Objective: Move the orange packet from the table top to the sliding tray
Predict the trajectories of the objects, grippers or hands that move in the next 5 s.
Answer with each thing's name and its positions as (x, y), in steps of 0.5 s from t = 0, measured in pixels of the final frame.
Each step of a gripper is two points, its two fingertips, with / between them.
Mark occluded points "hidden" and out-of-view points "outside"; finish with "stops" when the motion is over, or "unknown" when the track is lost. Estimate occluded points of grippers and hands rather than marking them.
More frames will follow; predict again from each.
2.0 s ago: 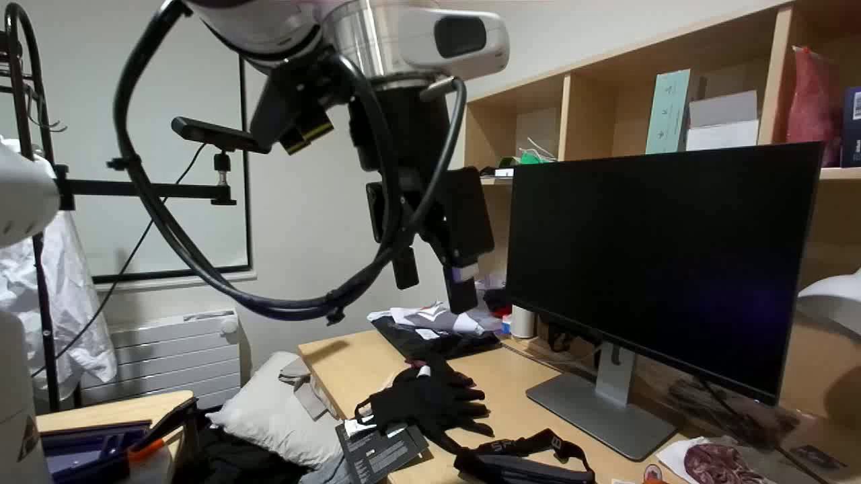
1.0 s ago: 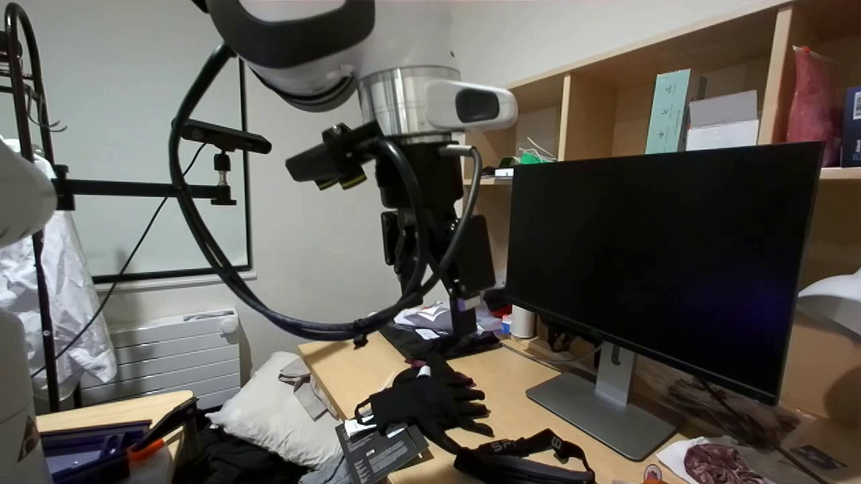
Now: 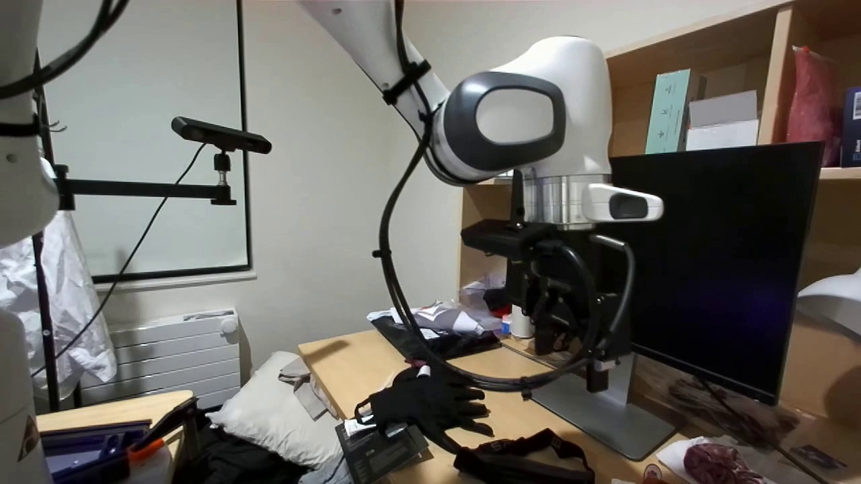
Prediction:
gripper: (592, 387)/(544, 355) (648, 444)/(594, 397) outside/(615, 448) outside/(605, 455) outside/(587, 470) outside/(608, 458) outside/(631, 476) outside outside outside outside

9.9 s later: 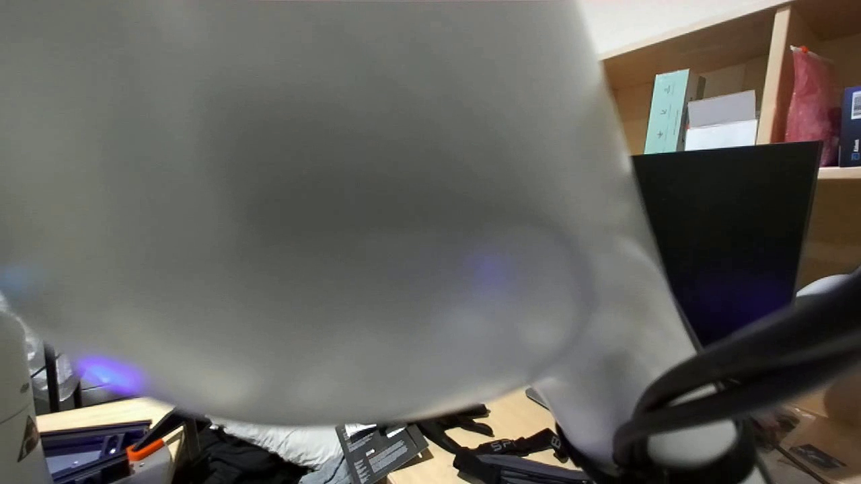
gripper: outside outside outside outside outside outside outside outside outside/(461, 452) (492, 475)/(446, 430) (465, 427)/(421, 388)

